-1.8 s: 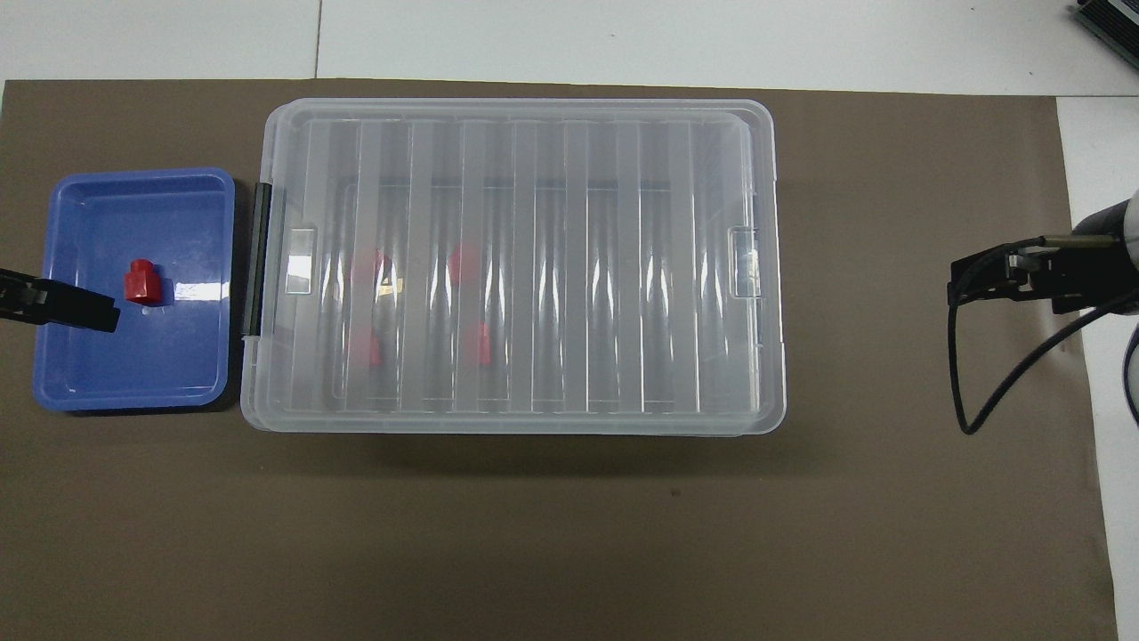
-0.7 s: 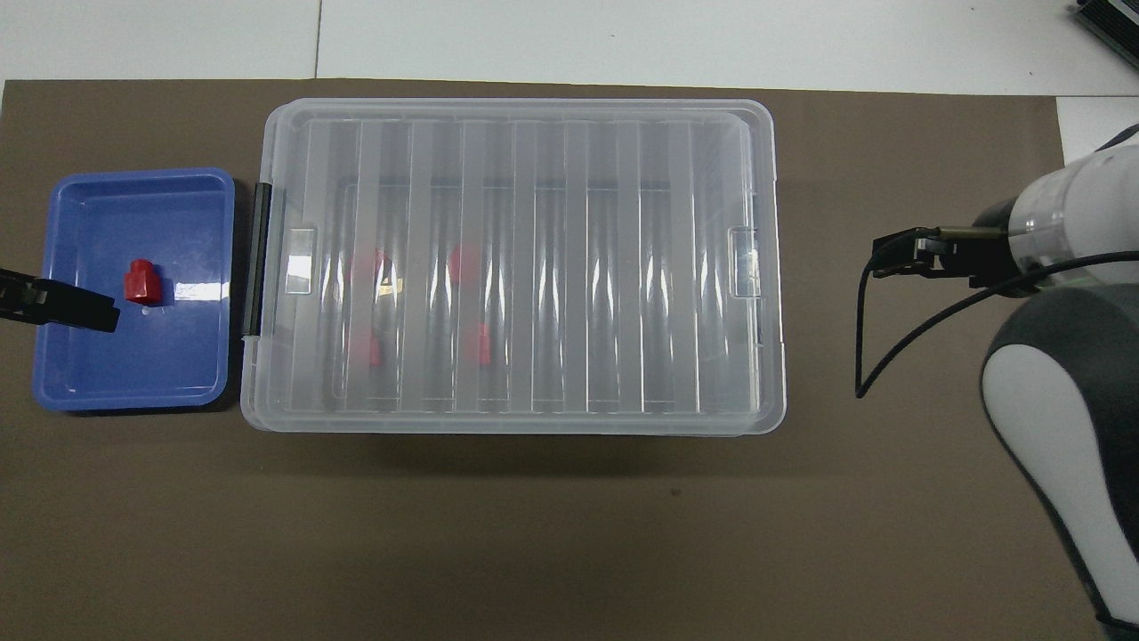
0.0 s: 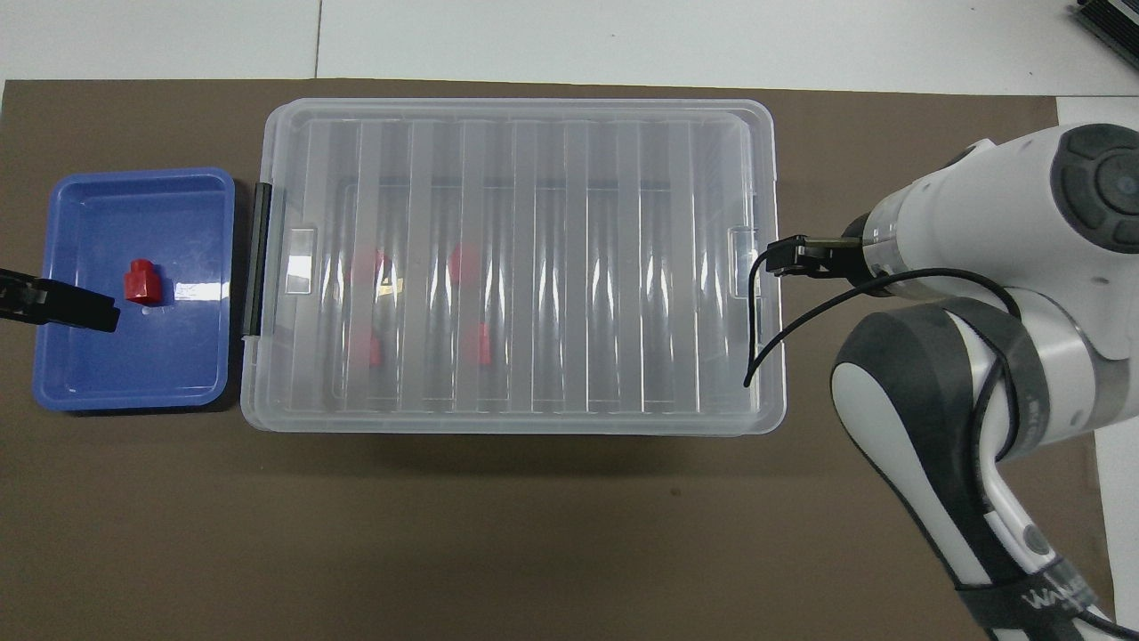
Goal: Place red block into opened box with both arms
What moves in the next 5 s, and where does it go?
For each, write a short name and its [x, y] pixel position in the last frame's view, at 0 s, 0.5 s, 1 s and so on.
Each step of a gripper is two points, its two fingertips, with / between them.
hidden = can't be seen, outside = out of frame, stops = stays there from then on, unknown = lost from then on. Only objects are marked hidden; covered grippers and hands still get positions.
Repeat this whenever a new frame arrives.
clear plastic box lid: [516, 267] [516, 267] [523, 267] [593, 267] [632, 267] [674, 270] [710, 272] stops
robot's left gripper: [104, 317]/[3, 302] [104, 317]/[3, 302] [104, 317]/[3, 302] [104, 317]/[3, 302] [104, 317]/[3, 302] [104, 317]/[3, 302] [104, 317]/[3, 302] [104, 317]/[3, 302] [61, 308]/outside [94, 248]/[8, 245] [138, 273]/[68, 273]
robot's right gripper: [852, 270]/[776, 263] [829, 272]/[756, 266] [847, 269]/[774, 262] [901, 258]/[828, 258] [962, 257]/[890, 265] [993, 258]/[924, 275] [1020, 258]/[951, 280] [1031, 267]/[958, 286] [993, 286]/[909, 291] [1014, 282]/[924, 279] [1049, 283]/[953, 280]

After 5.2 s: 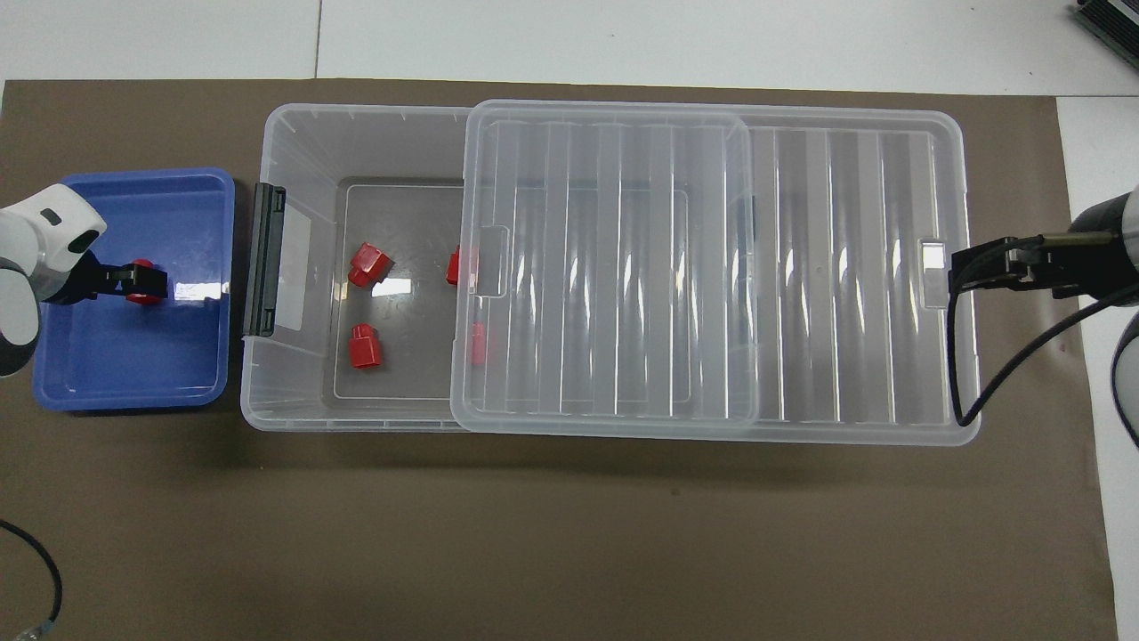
red block: [142, 281] [142, 281] [142, 281] [142, 281] [143, 281] [146, 281] [126, 272] [174, 255] [310, 241] [353, 248] [372, 272]
robot's left gripper: [158, 287]/[91, 289] [160, 291]/[95, 296] [164, 287]/[102, 292] [168, 287]/[109, 292] [163, 287]/[119, 291] [155, 289]/[131, 291] [149, 280]/[124, 282] [128, 267]/[96, 272] [333, 232]/[305, 248] [370, 235]/[347, 252] [390, 269]/[368, 283]
robot's right gripper: [1053, 285]/[956, 282] [1059, 286]/[963, 281] [1059, 286]/[963, 281] [1059, 286]/[963, 281] [1059, 286]/[963, 281] [1059, 286]/[963, 281] [1059, 286]/[963, 281] [1059, 286]/[963, 281] [1062, 287]/[965, 281] [1093, 279]/[1000, 272] [1100, 268]/[1020, 262]

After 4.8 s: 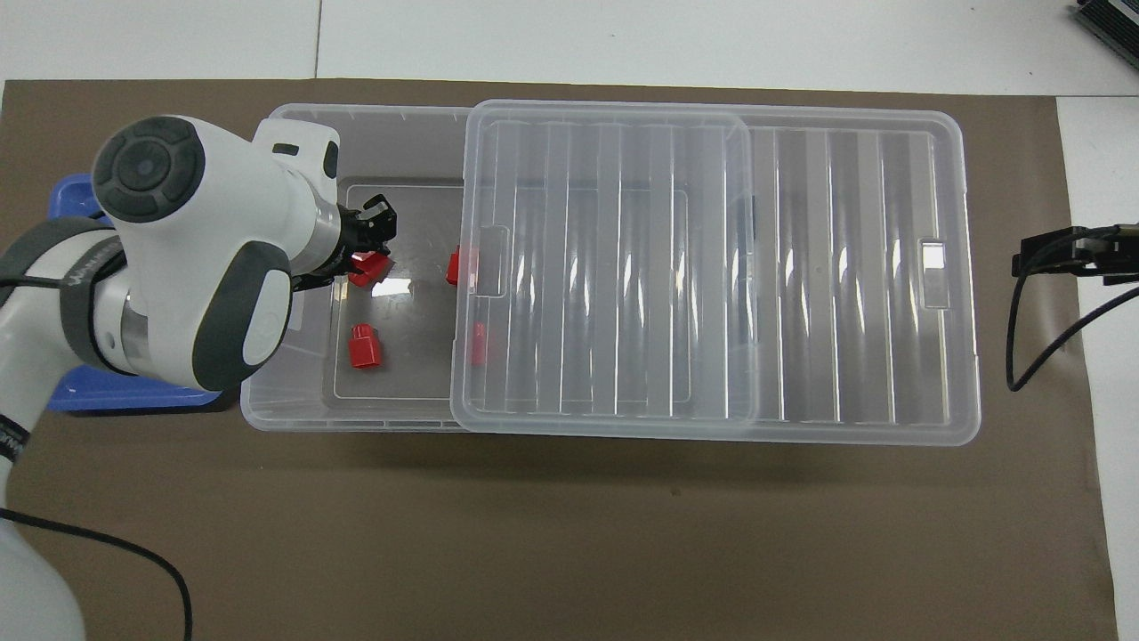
clear plastic box lid: [715, 272] [715, 272] [715, 272] [715, 272] [715, 272] [715, 272] [712, 272] [682, 271] [623, 270] [564, 269] [540, 269]
red block: [363, 262] [390, 294] hidden hidden hidden [418, 317] stops
robot's left gripper: [385, 252]/[363, 268] [410, 297]/[389, 309] [435, 320]/[414, 330] [435, 319]/[413, 330] [446, 311]/[391, 337] [418, 283]/[355, 312] [270, 271]/[186, 288] [42, 301]/outside [37, 291]/outside [23, 289]/[22, 289] [44, 286]/[21, 285]
robot's right gripper: [1104, 271]/[1020, 264] [1086, 264]/[1015, 258] [1059, 262]/[995, 256] [1051, 262]/[989, 256] [1048, 261]/[987, 255] [1041, 259]/[981, 254] [1003, 255]/[964, 253] [940, 250]/[939, 250] [890, 248]/[889, 248] [823, 255]/[822, 256] [806, 258]/[805, 258]

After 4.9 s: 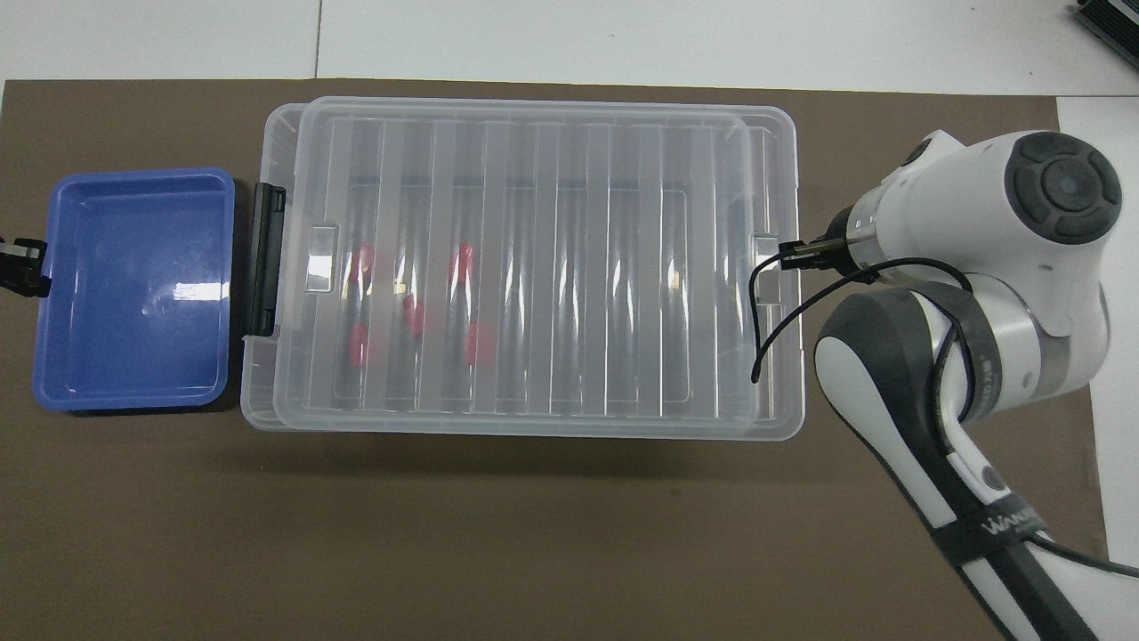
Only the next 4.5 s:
clear plastic box lid: [543, 269] [527, 268] [516, 267] stops
robot's left gripper: [38, 286]/[27, 286] [67, 268]/outside [48, 249]/outside outside [18, 285]/outside [49, 286]/outside [56, 266]/outside [68, 280]/outside stops
robot's right gripper: [807, 258]/[806, 258] [795, 260]/[795, 260] [785, 263]/[784, 263] [803, 253]/[801, 253] [925, 258]/[863, 256] [986, 273]/[894, 267] [1017, 271]/[921, 263] [1019, 272]/[922, 264] [1033, 283]/[936, 273] [1057, 305]/[957, 293]

